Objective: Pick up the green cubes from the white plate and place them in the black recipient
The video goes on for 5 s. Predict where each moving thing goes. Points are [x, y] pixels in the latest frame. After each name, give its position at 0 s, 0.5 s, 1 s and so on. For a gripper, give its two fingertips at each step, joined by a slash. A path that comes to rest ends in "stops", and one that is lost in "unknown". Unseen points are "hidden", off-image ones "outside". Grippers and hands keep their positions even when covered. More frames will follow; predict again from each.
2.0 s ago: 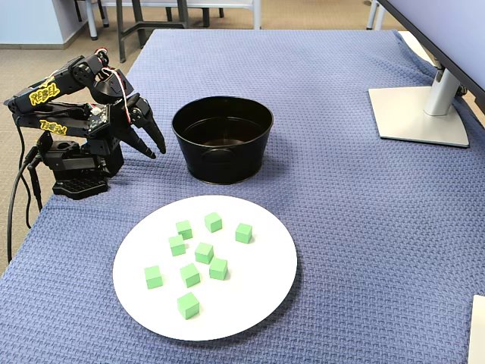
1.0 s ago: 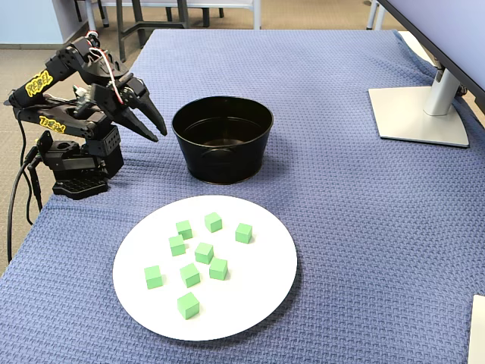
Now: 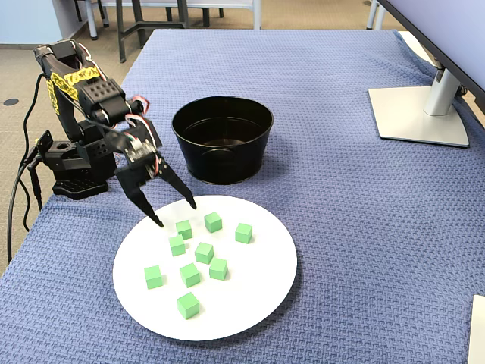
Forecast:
green cube: [183, 230] [183, 230] [183, 230] [183, 230] [173, 224] [169, 139] [204, 111] [221, 133] hidden hidden hidden
gripper: [166, 227]/[187, 217] [171, 236]/[193, 224] [176, 238]/[194, 228] [177, 240]/[185, 235] [171, 233]/[174, 231] [160, 148]/[163, 147] [202, 116]/[204, 114] [210, 113]/[224, 104] [193, 133]/[209, 124] [187, 209]/[207, 197] [198, 215]/[213, 204]

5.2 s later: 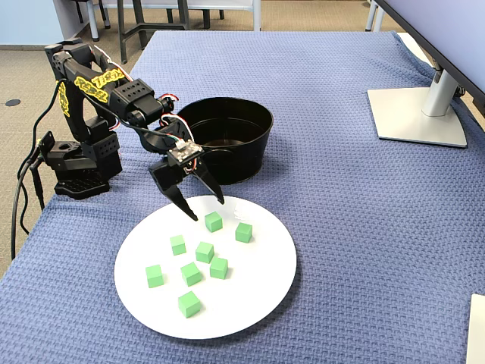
green cube: [213, 222] [213, 222] [213, 222] [213, 222] [206, 216] [204, 170] [209, 102] [247, 140] stops
gripper: [201, 221]/[216, 211] [204, 230]/[219, 221] [210, 227]/[223, 218] [211, 231]/[223, 222] [214, 230]/[216, 228] [180, 168]/[182, 167] [210, 107]/[211, 105] [209, 109]/[226, 93] [193, 183]/[197, 180] [173, 223]/[190, 214] [164, 241]/[181, 234]

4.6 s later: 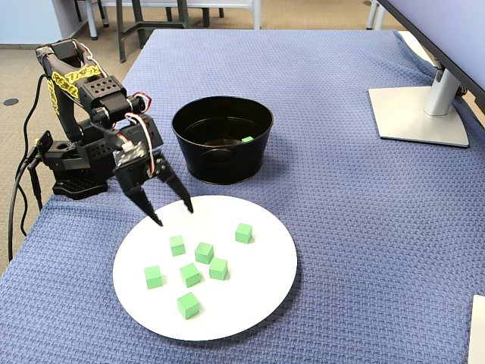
green cube: [177, 245] [177, 245] [177, 245] [174, 246] [165, 234] [165, 143] [196, 133] [227, 140] hidden hidden hidden
gripper: [167, 227]/[184, 220] [164, 243]/[181, 236] [166, 253]/[178, 247] [166, 255]/[175, 251] [163, 246]/[166, 245] [156, 153]/[158, 151] [199, 113]/[201, 112] [211, 111]/[229, 97] [181, 164]/[195, 155] [140, 249]/[153, 245] [140, 274]/[152, 270]

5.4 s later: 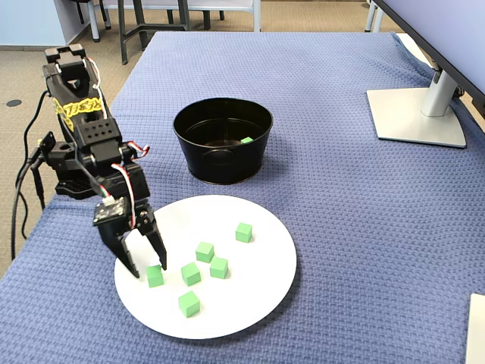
green cube: [153, 277] [148, 274] [141, 247] [152, 173] [181, 163] [210, 153] [233, 146] stops
gripper: [141, 281]/[153, 277] [141, 286]/[146, 284] [135, 263]/[138, 262] [156, 158]/[157, 156] [199, 100]/[200, 98] [209, 101]/[219, 86] [191, 165]/[203, 156] [177, 226]/[191, 219] [180, 249]/[193, 241] [184, 246]/[196, 238] [191, 254]/[202, 245]

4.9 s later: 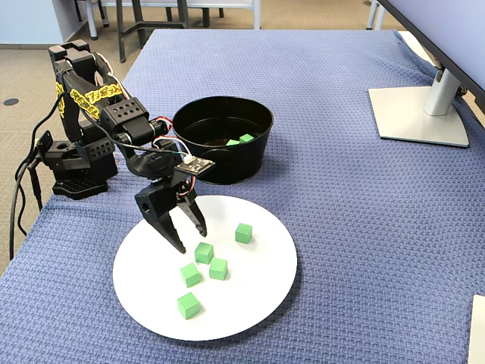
green cube: [204, 253] [204, 253] [204, 253] [204, 253] [204, 253] [200, 244] [195, 234] [195, 188] [199, 118] hidden hidden
gripper: [189, 254]/[200, 245] [195, 252]/[206, 243] [198, 256]/[208, 246] [200, 260]/[210, 251] [202, 266]/[211, 258] [204, 266]/[206, 264] [199, 252]/[201, 251] [192, 201]/[195, 199] [187, 115]/[189, 112] [218, 110]/[219, 108] [221, 114]/[233, 102]

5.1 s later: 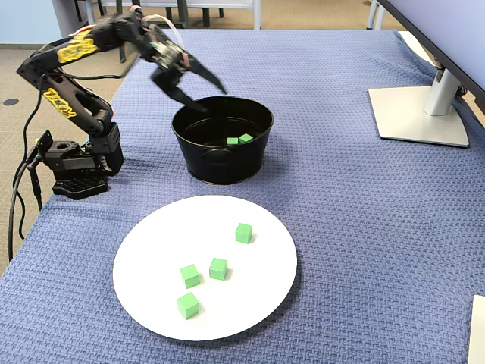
gripper: [216, 112]/[225, 102] [185, 181]/[194, 175] [183, 210]/[192, 204] [182, 231]/[192, 225] [183, 237]/[193, 231] [182, 244]/[194, 236] [177, 268]/[191, 260] [175, 280]/[190, 272] [181, 284]/[195, 276] [182, 284]/[190, 280] [182, 280]/[185, 278]

